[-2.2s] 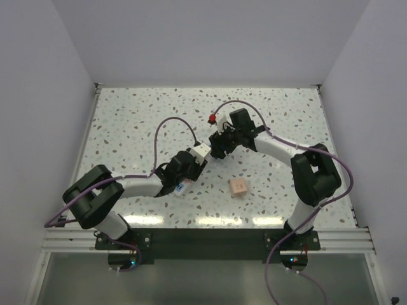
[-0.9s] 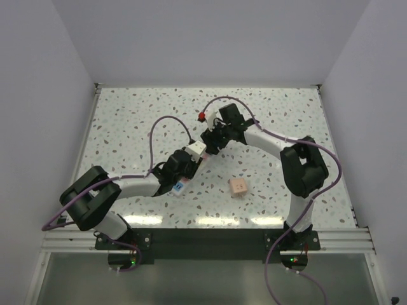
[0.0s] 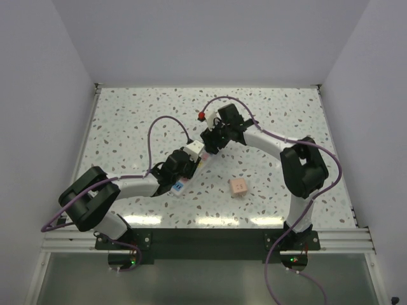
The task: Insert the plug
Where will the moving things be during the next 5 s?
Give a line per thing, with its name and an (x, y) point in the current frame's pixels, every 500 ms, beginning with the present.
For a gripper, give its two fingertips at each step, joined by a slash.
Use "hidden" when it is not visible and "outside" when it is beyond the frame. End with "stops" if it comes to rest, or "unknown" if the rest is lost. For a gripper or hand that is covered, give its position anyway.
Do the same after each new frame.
white power strip: (195, 167) (195, 167) (195, 167) (195, 167) (194, 167) (194, 166) (192, 163) (190, 160) stops
robot's left gripper: (189, 160)/(195, 165) (188, 160)/(195, 165) (188, 160)/(195, 164) (188, 160)/(195, 164) (189, 161)/(195, 164) (188, 160)/(194, 164) (188, 159)/(192, 162) (187, 156)/(191, 157) stops

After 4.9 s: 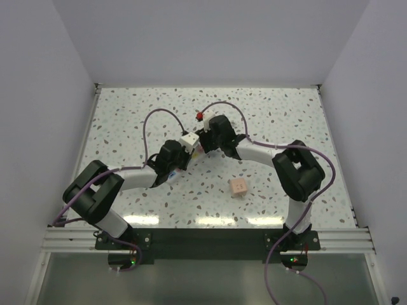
white power strip: (190, 159) (190, 159) (190, 158) (190, 158) (191, 158) (191, 158) (192, 159) (194, 160) (196, 162) (197, 163) (199, 165)
blue cube plug: hidden hidden hidden hidden hidden (207, 135) (209, 137) (213, 140) (215, 142) (217, 144) (220, 146)
robot's left gripper: (189, 156)/(192, 158) (190, 156)/(193, 159) (190, 156)/(193, 158) (189, 155)/(193, 157) (189, 155)/(193, 157) (189, 155)/(192, 157) (190, 156)/(193, 158) (192, 158)/(195, 160) (195, 159)/(198, 162) (195, 160)/(198, 162) (198, 161)/(201, 164)
robot's right gripper: (202, 147)/(213, 140) (203, 148)/(214, 141) (203, 147)/(214, 140) (202, 145)/(212, 139) (200, 146)/(211, 139) (200, 146)/(212, 140) (203, 147)/(215, 143) (206, 149)/(219, 145) (208, 151)/(222, 147) (207, 153)/(223, 148) (211, 157)/(227, 151)

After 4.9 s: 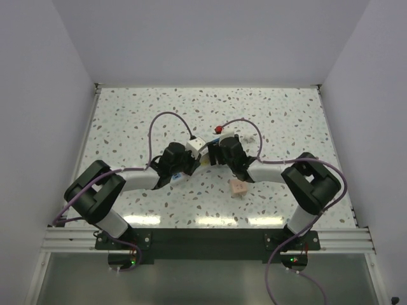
robot's right gripper: (210, 156)/(226, 151) (210, 159)/(229, 152) (212, 161)/(230, 154) (216, 162)/(235, 155) (217, 160)/(235, 152) (216, 149)/(235, 141) (216, 151)/(232, 143) (219, 149)/(231, 143) (218, 150)/(231, 144) (218, 152)/(230, 147) (213, 152)/(226, 147)

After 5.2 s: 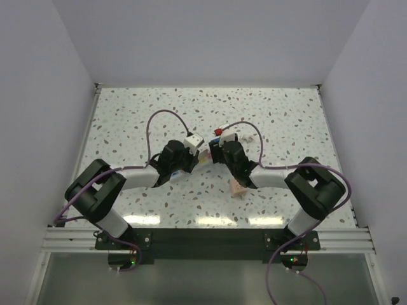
white power strip: (197, 162) (194, 159) (193, 158) (197, 157) (204, 155) (212, 154) stops
blue cube plug: (218, 146) (214, 142) (212, 140) (216, 138) (223, 136) (230, 133) stops
robot's left gripper: (196, 159)/(199, 161) (191, 157)/(194, 159) (190, 156)/(193, 158) (193, 154)/(197, 156) (203, 154)/(206, 156) (211, 145)/(215, 148) (209, 154)/(221, 169) (220, 180)/(226, 199) (228, 177)/(235, 197) (233, 179)/(238, 198) (235, 182)/(238, 196)
robot's right gripper: (212, 152)/(225, 147) (207, 150)/(220, 145) (205, 147)/(218, 142) (207, 145)/(221, 139) (217, 155)/(236, 147) (231, 156)/(252, 150) (232, 158)/(253, 152) (233, 158)/(254, 153) (233, 158)/(254, 153) (234, 158)/(255, 153) (233, 162)/(254, 157)

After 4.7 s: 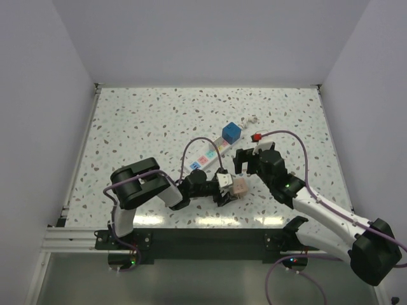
pink cube plug: (238, 187) (235, 186) (231, 182) hidden hidden hidden (211, 179) (208, 183) (208, 185) (209, 187) (210, 188)
robot's left gripper: (234, 182)/(238, 197) (231, 180)/(234, 194) (220, 171)/(225, 185) (217, 170)/(222, 184) (214, 167)/(220, 181) (203, 168)/(212, 190) (207, 172)/(213, 196) (212, 179)/(214, 198) stops
robot's right gripper: (234, 159)/(255, 154) (233, 164)/(254, 159) (224, 170)/(243, 161) (216, 179)/(233, 167) (215, 175)/(225, 168) (220, 165)/(230, 157) (211, 186)/(214, 171) (209, 193)/(209, 178) (208, 194)/(210, 179) (205, 191)/(208, 174) (205, 196)/(208, 178)

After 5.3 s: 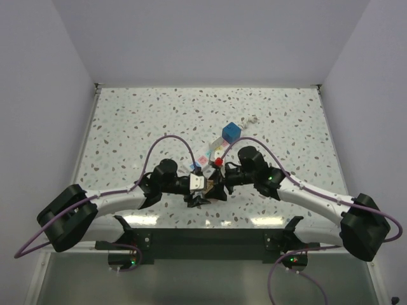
pink cube plug: (211, 188) (217, 171) (212, 159) (205, 156) (202, 153) stops
robot's left gripper: (211, 184)/(211, 202) (203, 164)/(211, 186) (180, 156)/(196, 169) (179, 155)/(196, 166) (180, 154)/(196, 164) (179, 155)/(195, 165) (176, 156)/(193, 165) (173, 157)/(190, 165) stops
robot's right gripper: (205, 195)/(207, 182) (210, 177)/(217, 164) (203, 163)/(213, 153) (198, 160)/(208, 150) (194, 155)/(204, 145) (196, 151)/(206, 143) (196, 152)/(206, 144) stops

